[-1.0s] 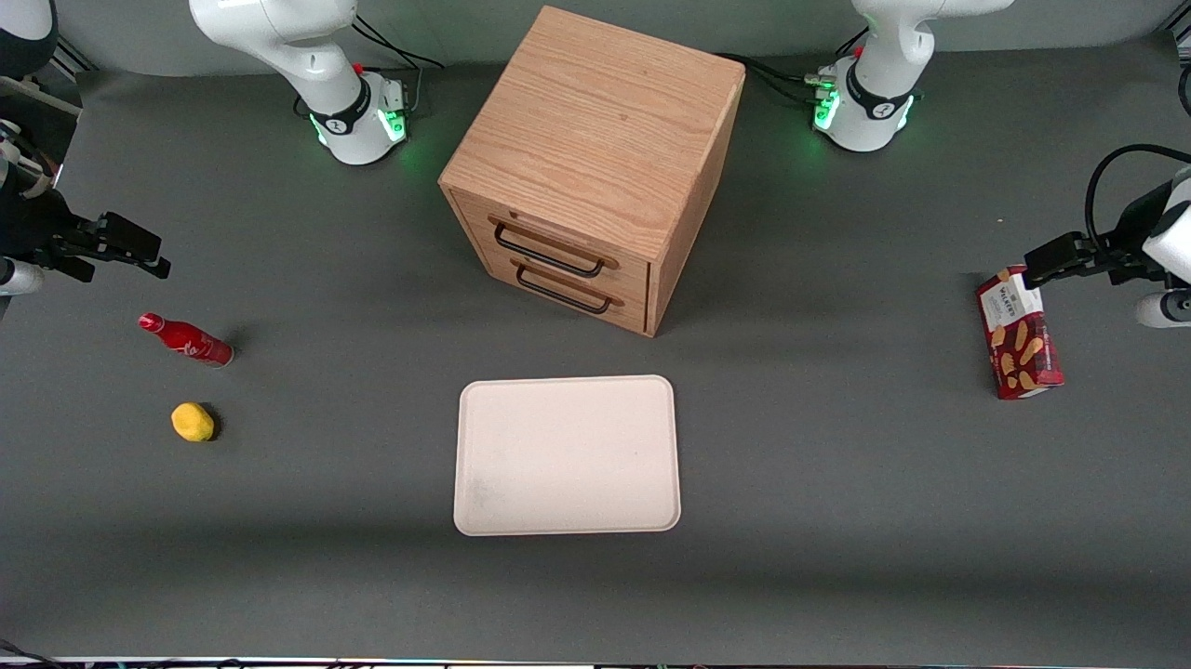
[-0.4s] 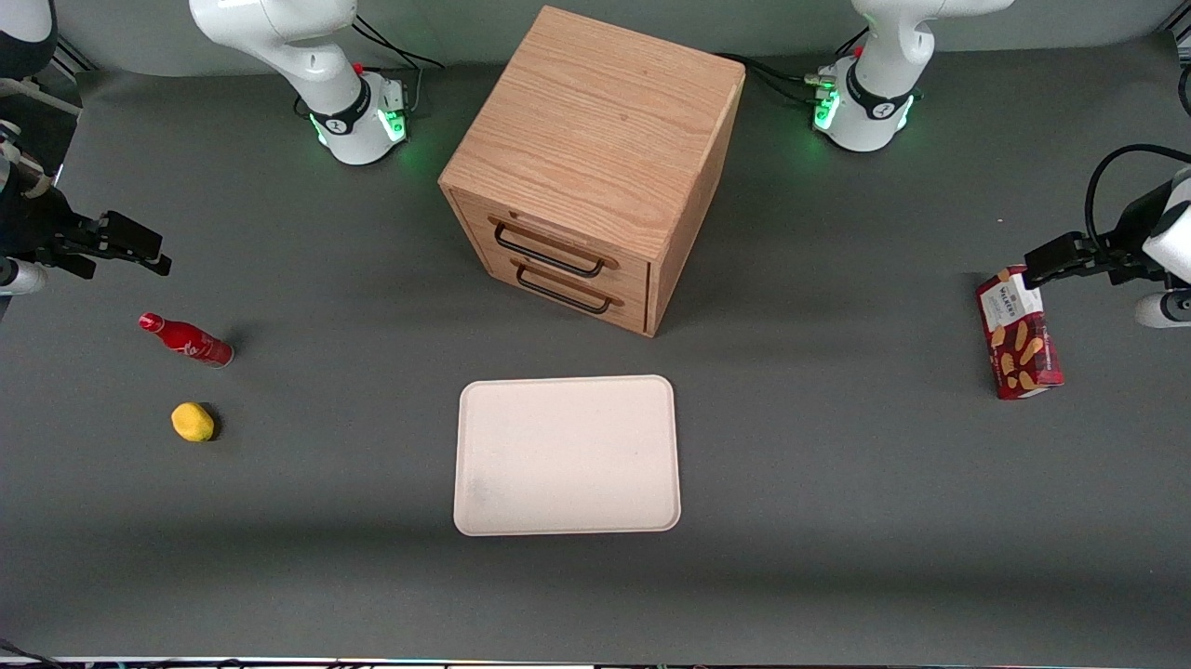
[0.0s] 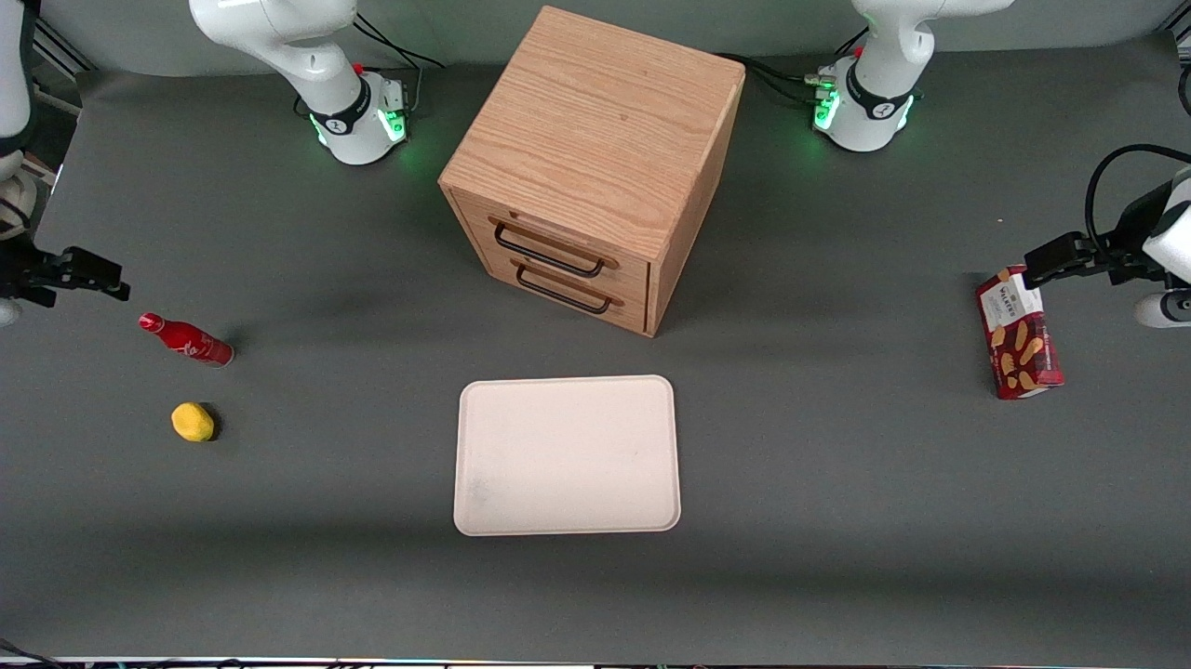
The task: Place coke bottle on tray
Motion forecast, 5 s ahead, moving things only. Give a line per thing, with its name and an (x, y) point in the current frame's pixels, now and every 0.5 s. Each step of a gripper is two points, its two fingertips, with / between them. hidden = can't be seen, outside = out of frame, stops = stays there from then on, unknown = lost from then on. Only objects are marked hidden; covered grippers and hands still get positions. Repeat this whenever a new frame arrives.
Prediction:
red coke bottle: (190, 340) (190, 340) (190, 340) (190, 340) (190, 340) (186, 340) (177, 346) (149, 342) (244, 406) (347, 459) (443, 497)
gripper: (58, 301)/(126, 295) (80, 323)/(139, 315) (118, 326)/(173, 320) (123, 327)/(173, 321) (135, 327)/(174, 322) (149, 327)/(166, 324) (132, 334)/(150, 330) (93, 325)/(117, 319) (157, 370)/(183, 363) (317, 468)/(340, 461) (415, 488)/(436, 479)

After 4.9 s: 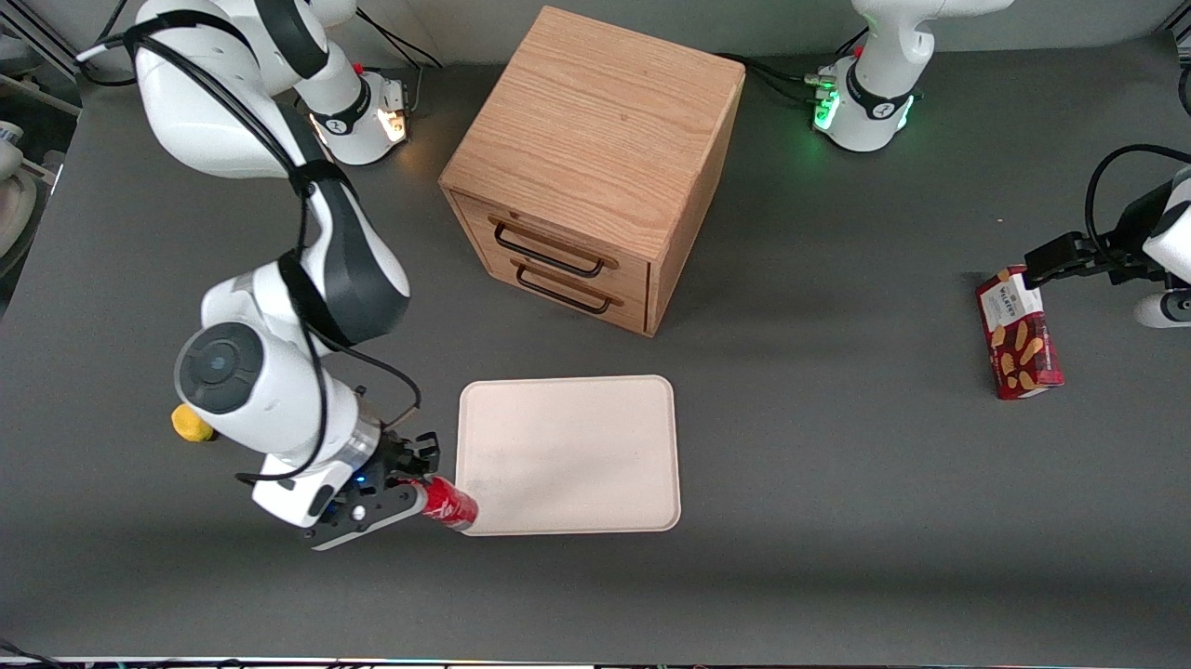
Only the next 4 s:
red coke bottle: (439, 498) (467, 494) (474, 491) stops
gripper: (407, 488)/(428, 480) (433, 484)/(453, 477) (443, 481)/(462, 475) (446, 476)/(465, 471) (427, 482)/(483, 470) (349, 482)/(414, 475) (223, 357)/(290, 358) (133, 255)/(202, 253) (146, 275)/(213, 271)

